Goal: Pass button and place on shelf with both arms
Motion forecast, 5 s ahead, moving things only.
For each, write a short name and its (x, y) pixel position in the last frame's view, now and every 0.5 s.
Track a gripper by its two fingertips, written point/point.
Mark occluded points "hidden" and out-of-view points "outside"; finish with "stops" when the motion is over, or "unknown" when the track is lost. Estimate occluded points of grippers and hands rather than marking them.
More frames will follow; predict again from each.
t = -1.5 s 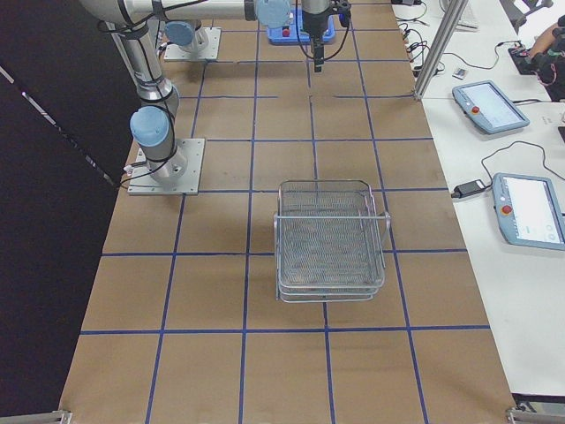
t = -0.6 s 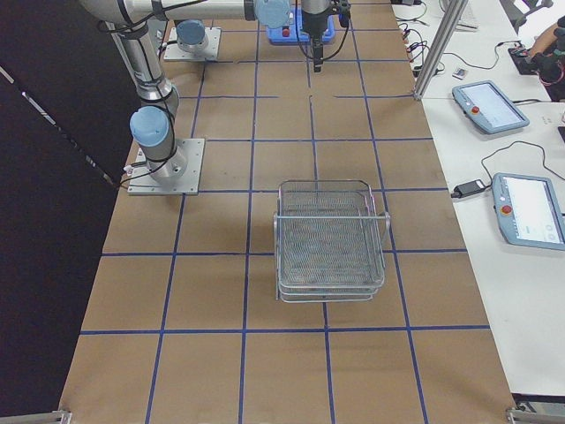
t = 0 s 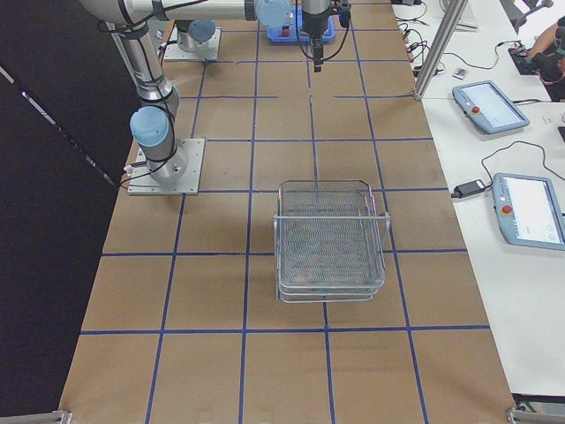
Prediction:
right gripper: (318, 72)/(318, 67) (318, 72)/(318, 67) (318, 72)/(318, 67) (318, 72)/(318, 67) (318, 72)/(318, 67) (319, 75)/(319, 70) (322, 87)/(322, 82) (319, 94)/(319, 88) (312, 99)/(312, 89) (304, 103)/(304, 91) (300, 97)/(300, 84)
left gripper: outside outside outside (281, 30)/(290, 30) (283, 30)/(290, 30) (287, 28)/(294, 28) (293, 29)/(300, 29) (296, 34)/(303, 34) (298, 43)/(306, 42) (300, 51)/(308, 49) (298, 55)/(307, 54)

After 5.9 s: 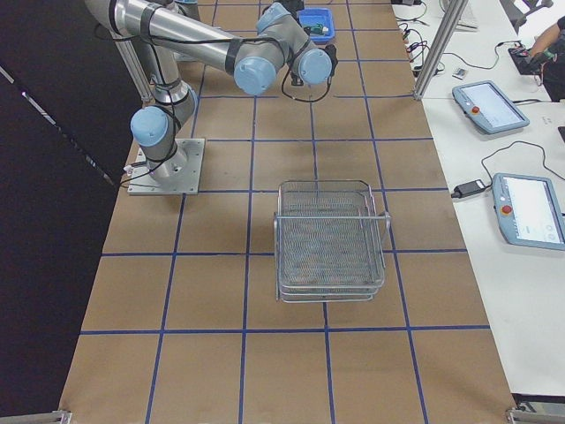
red push button: hidden hidden hidden hidden hidden (303, 84) (312, 133) (318, 173) (315, 189) (319, 194) (324, 197)
right gripper: (297, 80)/(297, 67) (296, 79)/(296, 67) (296, 78)/(296, 67) (296, 77)/(296, 68) (297, 80)/(298, 72) (302, 88)/(303, 81) (312, 135)/(312, 129) (318, 174)/(318, 168) (315, 190)/(315, 184) (316, 180)/(319, 173) (319, 166)/(324, 160)

